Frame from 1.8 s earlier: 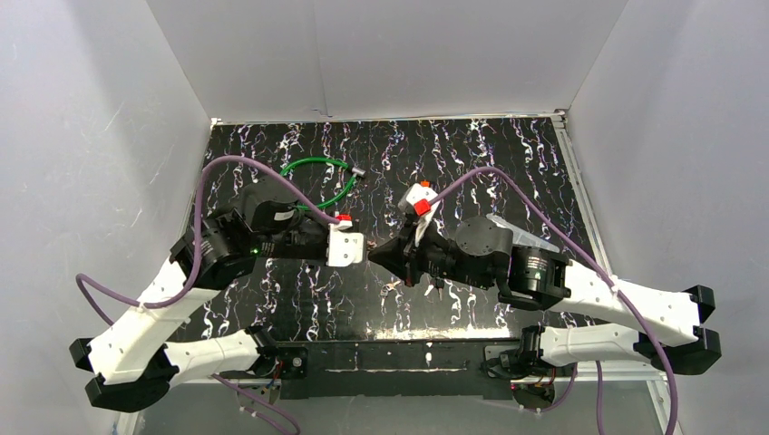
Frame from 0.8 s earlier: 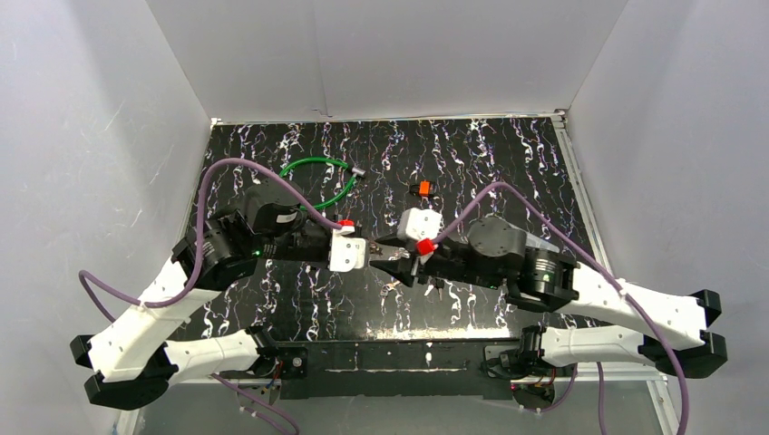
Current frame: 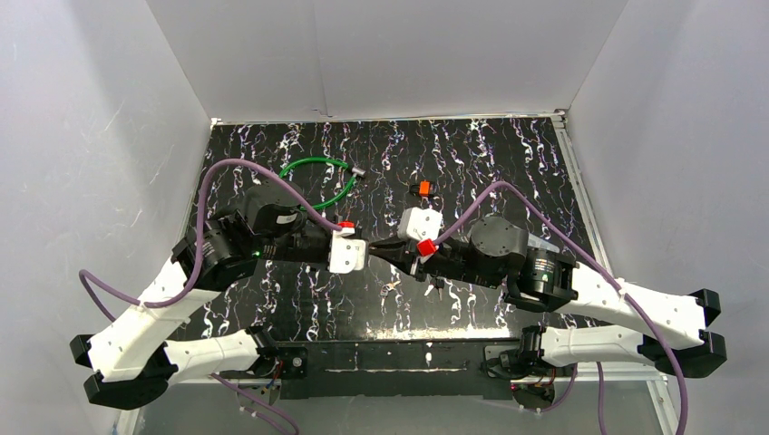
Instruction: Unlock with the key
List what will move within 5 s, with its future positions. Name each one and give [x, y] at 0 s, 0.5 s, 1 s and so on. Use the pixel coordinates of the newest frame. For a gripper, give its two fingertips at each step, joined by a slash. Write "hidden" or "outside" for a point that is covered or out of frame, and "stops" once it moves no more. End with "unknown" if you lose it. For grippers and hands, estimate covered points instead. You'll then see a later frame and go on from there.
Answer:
red cable lock: hidden hidden hidden hidden [336, 199] [347, 202] [353, 201] [340, 190] [347, 197] stops
small silver keys: hidden hidden hidden hidden [376, 226] [386, 231] [390, 220] [358, 196] [367, 196] [373, 196] [372, 190]
left gripper: [364, 245]/[364, 256] [364, 243]/[364, 254] [366, 230]/[364, 243] [367, 217]/[363, 231] [369, 203]/[363, 220] [380, 210]/[371, 228] [382, 203]/[376, 223] [352, 178]/[354, 201] [359, 181]/[363, 204] [363, 183]/[368, 205] [362, 176]/[369, 199]
right gripper: [369, 245]/[369, 251] [370, 240]/[370, 246] [371, 233]/[371, 239] [372, 226]/[372, 232] [374, 219]/[374, 225] [392, 217]/[390, 224] [448, 188]/[427, 208] [415, 204]/[397, 237] [383, 209]/[374, 225] [364, 211]/[361, 217] [385, 196]/[372, 227]

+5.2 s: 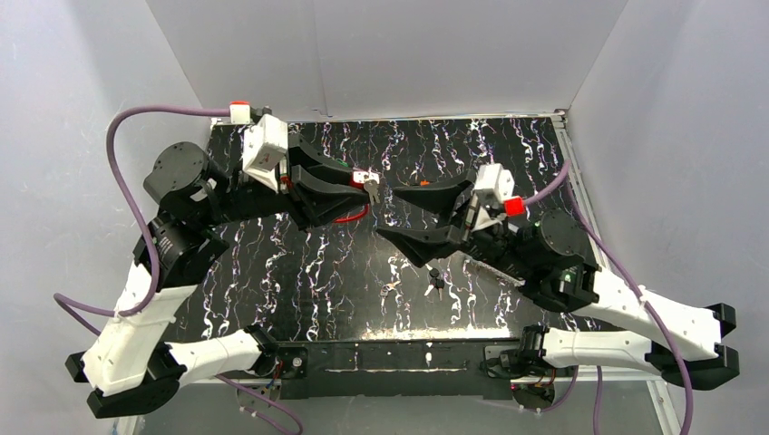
red cable lock: [353, 196] [348, 172] [344, 169] [346, 172] [357, 187] [356, 188] [337, 192] [339, 204] [340, 213] stops
small silver keys: [371, 189] [369, 156] [365, 151] [363, 154] [371, 172] [369, 175] [347, 197] [358, 216] [365, 228] [365, 226] hidden
left gripper: [362, 174]/[369, 197] [359, 146]/[370, 165] [354, 144]/[366, 162] [352, 148]/[364, 166] [361, 165]/[371, 183] [359, 167]/[369, 186] [342, 180]/[344, 204] [354, 200]/[350, 221] [362, 212]/[355, 232] stops
right gripper: [392, 191]/[376, 230] [352, 210]/[339, 245] [349, 179]/[327, 202] [347, 181]/[342, 190] [356, 196]/[351, 203] [364, 200]/[358, 209] [405, 209]/[397, 231] [388, 211]/[379, 229] [372, 215]/[365, 228] [363, 221]/[358, 228] [360, 222]/[358, 228]

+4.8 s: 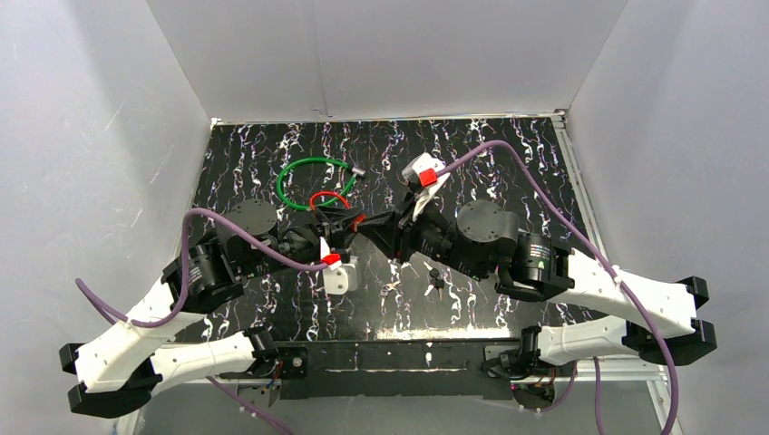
red cable lock: [339, 213] [338, 211] [340, 201] [350, 198] [361, 203] [365, 215] [357, 212] stops
small silver keys: hidden hidden hidden [377, 210] [374, 203] [381, 200] [372, 195] [374, 189] stops
left gripper: [362, 211]/[354, 231] [362, 210]/[354, 230] [364, 204]/[358, 224] [373, 193]/[367, 214] [365, 186]/[371, 209] [372, 188]/[379, 210] [361, 180]/[370, 205] [359, 175]/[379, 209] [365, 175]/[376, 195] stops
right gripper: [359, 222]/[357, 228] [361, 221]/[359, 226] [365, 216]/[364, 221] [401, 197]/[386, 211] [419, 207]/[405, 234] [384, 214]/[372, 243] [363, 219]/[361, 227] [364, 216]/[362, 222] [364, 214]/[362, 220] [364, 214]/[362, 220] [361, 219]/[358, 225]

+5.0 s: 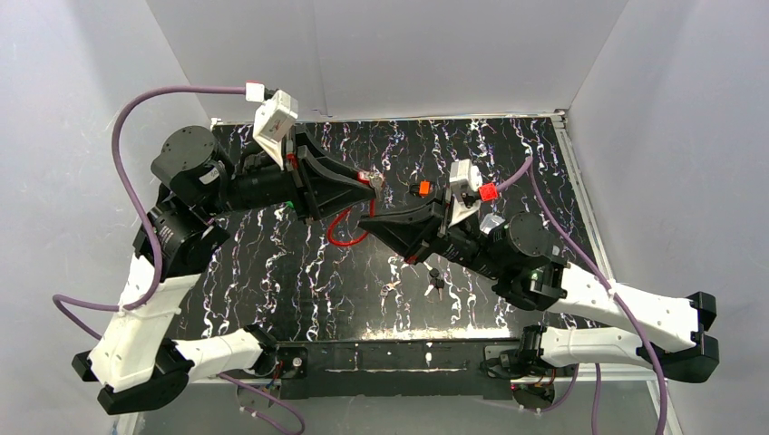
red cable lock: [354, 208] [354, 198] [352, 194] [352, 195] [352, 199] [352, 202] [351, 204] [346, 213] [359, 216] [332, 255] [314, 271]
small silver keys: [379, 186] [372, 178] [365, 176] [365, 178] [366, 183] [368, 188] [368, 189] [364, 191] [364, 195] [368, 231] hidden
left gripper: [367, 175]/[375, 193] [361, 167]/[369, 186] [354, 164]/[363, 185] [354, 165]/[363, 187] [355, 170]/[365, 191] [357, 173]/[367, 195] [357, 175]/[366, 196] [353, 176]/[363, 199] [354, 183]/[363, 202] [360, 227]/[363, 242] [347, 245]/[343, 259]
right gripper: [361, 219]/[358, 225] [365, 222]/[358, 234] [369, 206]/[359, 227] [371, 192]/[357, 218] [370, 191]/[351, 213] [366, 198]/[352, 209] [358, 205]/[352, 212] [347, 228]/[344, 234] [390, 221]/[369, 240] [428, 222]/[404, 242] [439, 232]/[412, 246]

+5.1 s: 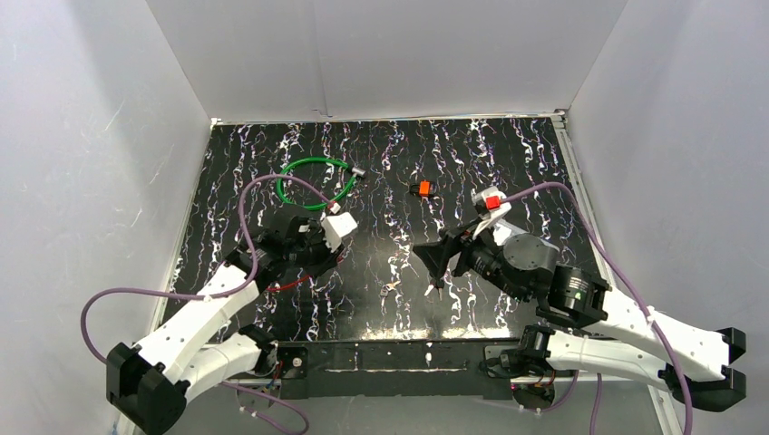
red cable lock: [310, 273] [309, 278] [309, 286] [300, 286] stops
small metal keys on ring: [390, 286] [390, 286] [390, 286] hidden hidden hidden hidden hidden [368, 267] stops
left gripper: [342, 248]/[336, 262] [341, 260]/[334, 274] [339, 261]/[354, 278] [333, 249]/[317, 284] [329, 257]/[310, 296] [326, 258]/[308, 297] [325, 259]/[306, 297] [327, 261]/[308, 298] [330, 266]/[322, 300] [330, 248]/[330, 293] [333, 243]/[331, 291]
right gripper: [440, 234]/[412, 248] [429, 240]/[406, 258] [422, 242]/[402, 266] [384, 279]/[391, 299] [373, 281]/[384, 300] [375, 283]/[386, 298] [381, 286]/[388, 297] [383, 287]/[387, 293] [374, 271]/[378, 277] [372, 270]/[374, 274] [367, 267]/[369, 270]

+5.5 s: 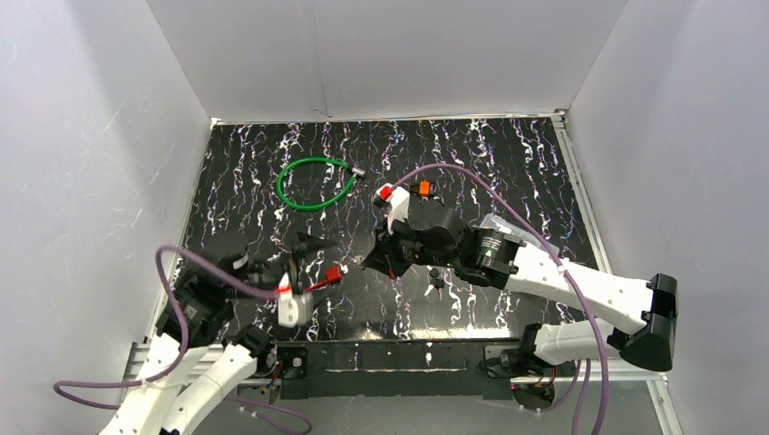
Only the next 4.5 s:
small metal keys on ring: [358, 263] [376, 236] [376, 240] [371, 244] [366, 247] stops
left gripper: [336, 243]/[329, 292] [347, 249]/[352, 276] [358, 244]/[365, 263] [361, 237]/[366, 260] [365, 231]/[367, 258] [364, 233]/[368, 262] [363, 239]/[368, 269] [362, 244]/[369, 274] [363, 249]/[365, 257] [365, 250]/[367, 256]
right gripper: [362, 262]/[364, 266] [381, 237]/[382, 240] [377, 240]/[380, 245] [373, 242]/[374, 247] [369, 244]/[369, 248] [366, 245]/[366, 250] [364, 246]/[364, 251] [362, 247]/[362, 252] [366, 246]/[365, 252] [381, 236]/[368, 261]

